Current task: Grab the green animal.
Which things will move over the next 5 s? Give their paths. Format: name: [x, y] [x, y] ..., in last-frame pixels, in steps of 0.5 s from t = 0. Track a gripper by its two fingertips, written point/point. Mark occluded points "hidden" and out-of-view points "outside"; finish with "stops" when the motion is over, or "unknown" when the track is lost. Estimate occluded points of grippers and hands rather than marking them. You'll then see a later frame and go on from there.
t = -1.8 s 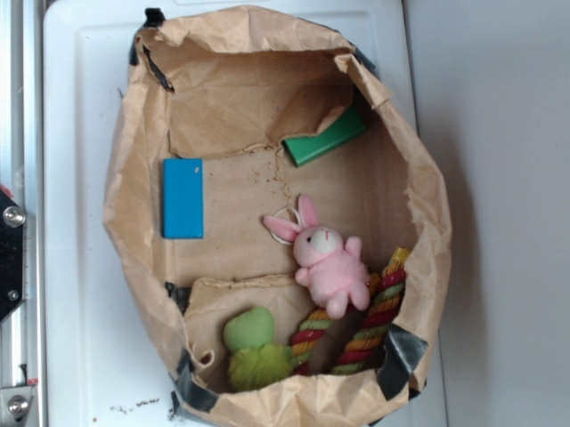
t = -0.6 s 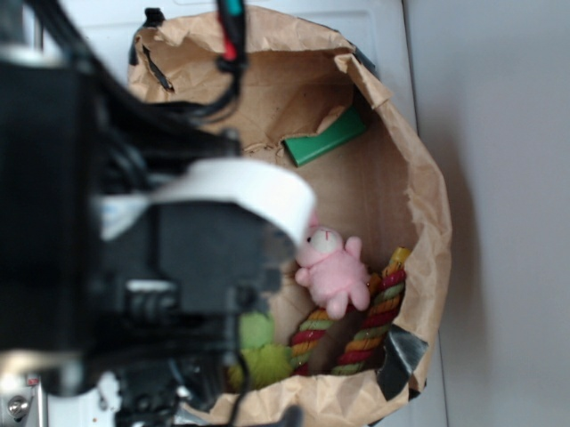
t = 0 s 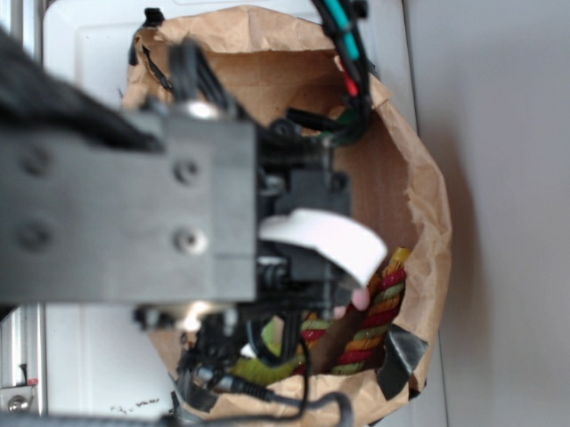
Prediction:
black robot gripper: [258, 182]/[258, 280] [261, 171]/[261, 266] [263, 165]/[263, 258] [274, 158]/[274, 251] [285, 154]/[284, 248] [283, 161]/[278, 255] [272, 168]/[267, 262] [258, 180]/[254, 274] [259, 198]/[254, 289] [266, 212]/[259, 300] [273, 226]/[265, 311]

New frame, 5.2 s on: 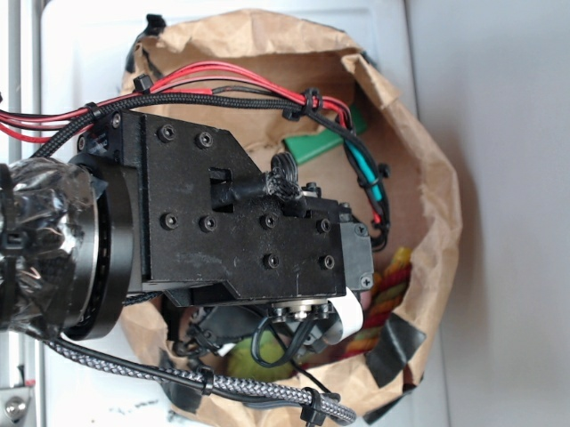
black robot gripper: [276, 231]/[267, 316] [259, 231]/[254, 316] [243, 231]/[241, 316] [234, 236]/[234, 321] [232, 245]/[232, 329] [258, 267]/[254, 348] [236, 289]/[236, 369] [229, 289]/[225, 369] [234, 291]/[229, 370] [250, 297]/[246, 373] [250, 298]/[246, 372]

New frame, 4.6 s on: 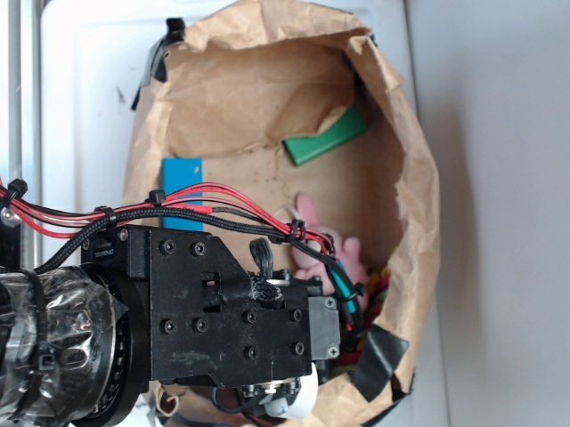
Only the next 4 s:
green plush animal: hidden hidden hidden hidden hidden [276, 336] [295, 284] [313, 232] [294, 216]
black robot gripper: [254, 298]/[249, 374] [249, 298]/[245, 371] [245, 298]/[240, 369] [244, 313]/[240, 356] [242, 321]/[240, 350] [247, 298]/[248, 332] [256, 254]/[256, 291] [265, 211]/[264, 250] [244, 196]/[242, 237]

